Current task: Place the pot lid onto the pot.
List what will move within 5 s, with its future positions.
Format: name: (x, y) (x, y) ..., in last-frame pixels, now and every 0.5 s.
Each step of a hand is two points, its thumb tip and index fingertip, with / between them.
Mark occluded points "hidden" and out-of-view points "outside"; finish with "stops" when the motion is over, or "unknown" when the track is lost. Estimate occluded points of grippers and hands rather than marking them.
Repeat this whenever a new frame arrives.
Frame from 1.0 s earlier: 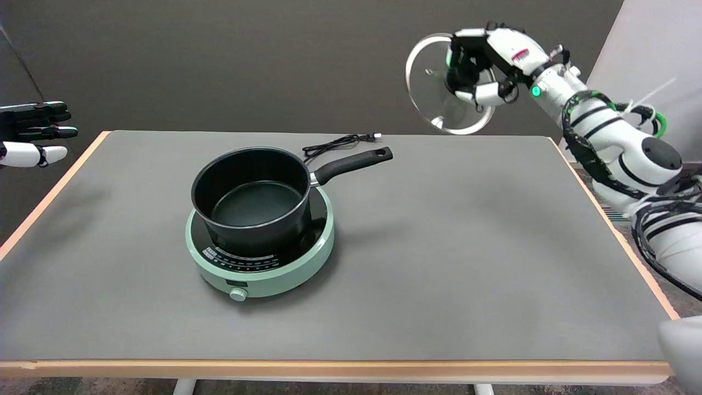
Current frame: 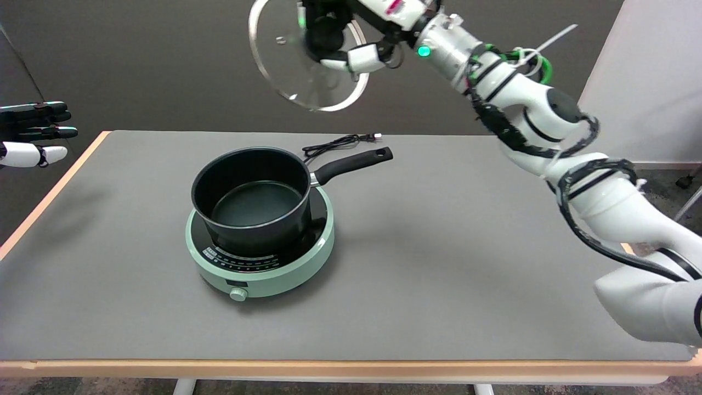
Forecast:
glass pot lid with black knob: (308, 50) (246, 72) (209, 118) (203, 151) (229, 152) (244, 139) (248, 149) (249, 176) stops
right robot hand: (322, 63)/(303, 24) (264, 87)/(234, 52) (232, 128)/(195, 101) (229, 156)/(189, 135) (249, 156)/(215, 138) (261, 142)/(226, 126) (267, 148)/(228, 136) (270, 169)/(227, 165) (270, 165)/(227, 161) (269, 161)/(228, 158) (267, 168)/(228, 164)

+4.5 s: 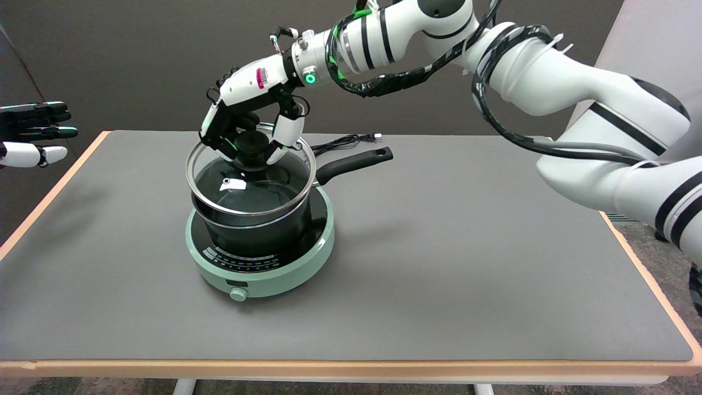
glass pot lid with black knob: (251, 173) (251, 179) (250, 184) (249, 188) stops
right robot hand: (269, 161)/(228, 158) (267, 168)/(228, 164) (266, 174)/(228, 170) (264, 178)/(225, 174) (253, 178)/(212, 179) (254, 175)/(207, 169) (258, 172)/(203, 155) (262, 170)/(199, 141) (265, 153)/(196, 110) (285, 104)/(224, 46) (357, 44)/(315, 8)

